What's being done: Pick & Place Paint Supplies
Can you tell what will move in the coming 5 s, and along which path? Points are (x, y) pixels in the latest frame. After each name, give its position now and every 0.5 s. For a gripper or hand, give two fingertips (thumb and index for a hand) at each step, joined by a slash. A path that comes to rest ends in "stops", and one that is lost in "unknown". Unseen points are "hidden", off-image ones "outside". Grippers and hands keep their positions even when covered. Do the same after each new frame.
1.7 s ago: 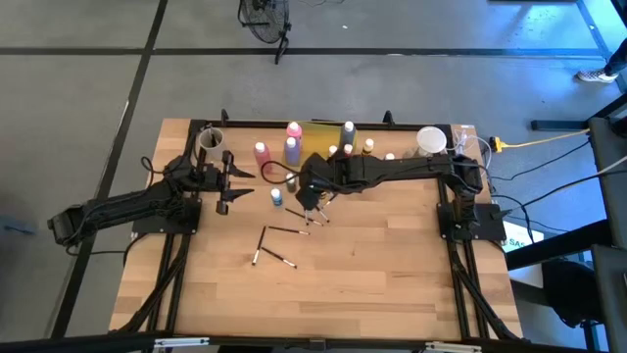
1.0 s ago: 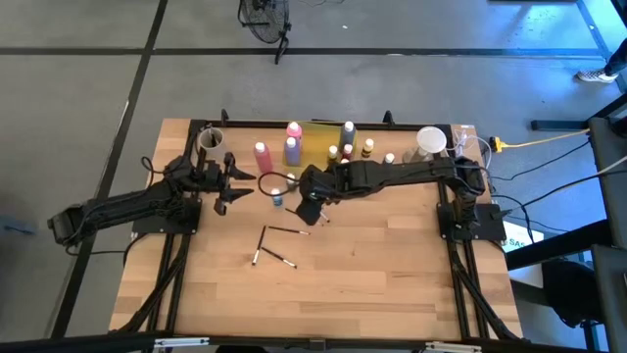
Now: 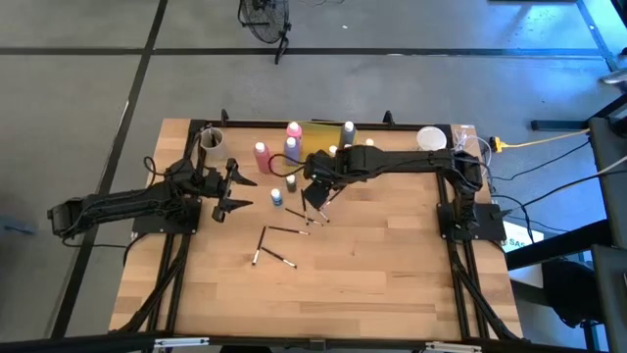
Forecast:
robot's right gripper: (317, 189)/(328, 178) (317, 189)/(328, 179) (317, 193)/(328, 182) (318, 192)/(329, 182) (321, 190)/(326, 186) (321, 190)/(326, 186) (320, 189)/(325, 184) (319, 162)/(325, 158) (326, 159)/(332, 155) (329, 163)/(335, 160) (324, 168)/(342, 159)

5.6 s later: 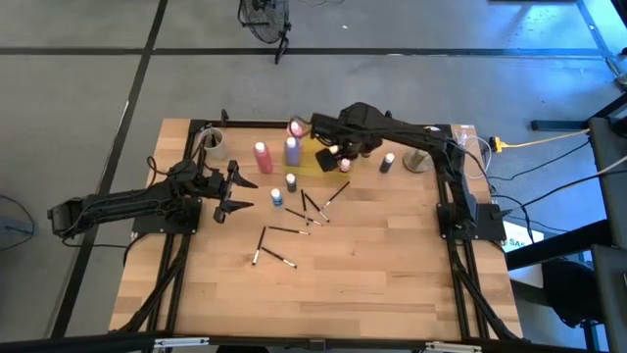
hand on the right: outside outside outside outside outside outside outside (407, 339)/(418, 335) (404, 334)/(413, 331) (402, 330)/(409, 327) (400, 331)/(407, 328)
robot's left gripper: (259, 188)/(255, 204) (259, 190)/(255, 206) (259, 191)/(255, 206) (259, 190)/(255, 206) (259, 190)/(255, 206) (257, 179)/(254, 196) (256, 170)/(255, 185) (255, 165)/(256, 181) stops
robot's right gripper: (335, 164)/(358, 153) (343, 151)/(367, 143) (365, 149)/(389, 141) (357, 147)/(379, 137) (360, 154)/(380, 142) (363, 155)/(378, 139) (368, 155)/(377, 136) (371, 148)/(380, 127) (369, 154)/(376, 134) (365, 152)/(371, 132) (364, 152)/(370, 135)

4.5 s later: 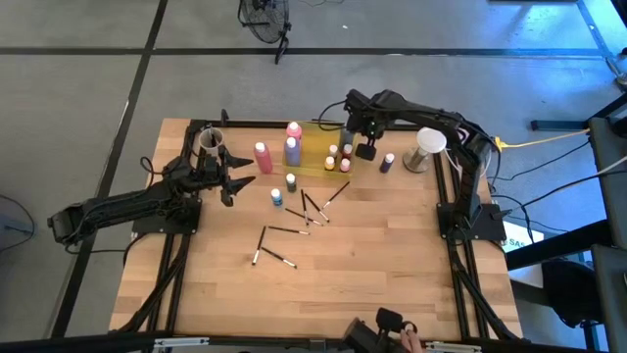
hand on the right: (402, 330)/(409, 327) (400, 331)/(407, 328) (401, 333)/(407, 329) (402, 335)/(410, 331) (403, 339)/(409, 335) (405, 344)/(409, 340) outside outside outside outside outside
robot's right gripper: (365, 152)/(371, 132) (364, 152)/(370, 135) (365, 151)/(371, 136) (367, 150)/(373, 136) (367, 149)/(371, 140) (368, 148)/(370, 142) (370, 148)/(372, 142) (371, 145)/(374, 139) (376, 151)/(379, 145) (369, 140)/(372, 133) (344, 142)/(346, 135)

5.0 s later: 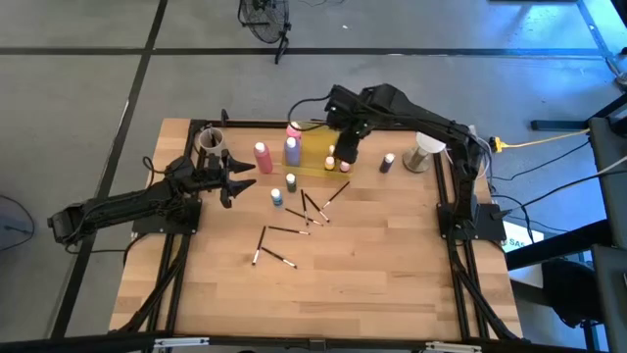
robot's right gripper: (344, 142)/(346, 135) (316, 152)/(318, 145) (316, 158)/(318, 151) (320, 162)/(321, 156) (321, 165)/(324, 159) (321, 166)/(323, 160) (322, 169)/(324, 161) (321, 171)/(324, 163) (323, 170)/(324, 163) (321, 169)/(323, 161) (322, 167)/(326, 154)

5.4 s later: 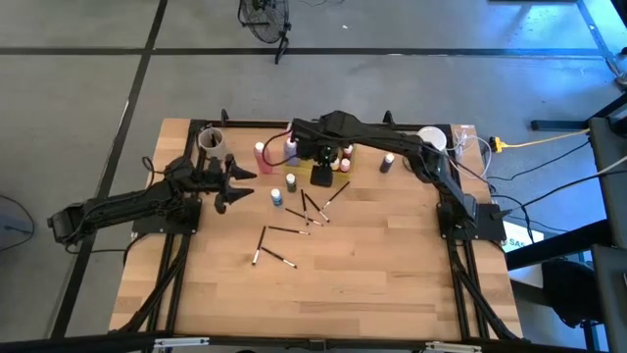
robot's left gripper: (257, 176)/(255, 190) (258, 184)/(253, 200) (252, 195)/(254, 210) (247, 244)/(255, 254) (240, 256)/(250, 265) (246, 261)/(255, 270) (246, 259)/(256, 268) (250, 262)/(260, 269) (252, 259)/(261, 267) stops
robot's right gripper: (320, 172)/(322, 158) (325, 207)/(326, 192) (339, 255)/(337, 237) (369, 307)/(367, 285) (375, 306)/(375, 287) (376, 312)/(377, 293) (373, 319)/(373, 299) stops

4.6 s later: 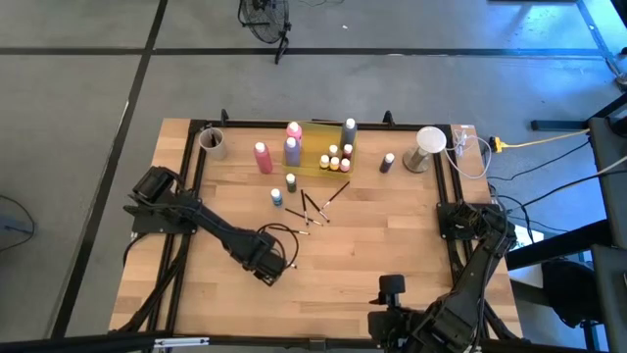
black-handled paintbrush: (259, 245) (259, 245) (261, 245) (260, 223) (259, 201) (255, 148) (247, 104) (230, 94) (201, 110) hidden hidden
robot's left gripper: (250, 259)/(258, 266) (252, 260)/(256, 264) (253, 259)/(254, 261) (242, 246)/(242, 246) (240, 225)/(240, 225) (248, 173)/(248, 173) (225, 106)/(225, 106) (203, 90)/(203, 90) (170, 104)/(169, 105) (169, 108)/(169, 108) (175, 121)/(175, 121)
robot's right gripper: (371, 322)/(370, 302) (371, 323)/(370, 303) (370, 324)/(369, 304) (370, 324)/(369, 304) (369, 325)/(368, 305) (361, 319)/(361, 299) (335, 260)/(341, 243) (334, 222)/(340, 207) (333, 197)/(339, 182) (335, 176)/(341, 162) (335, 174)/(342, 160)

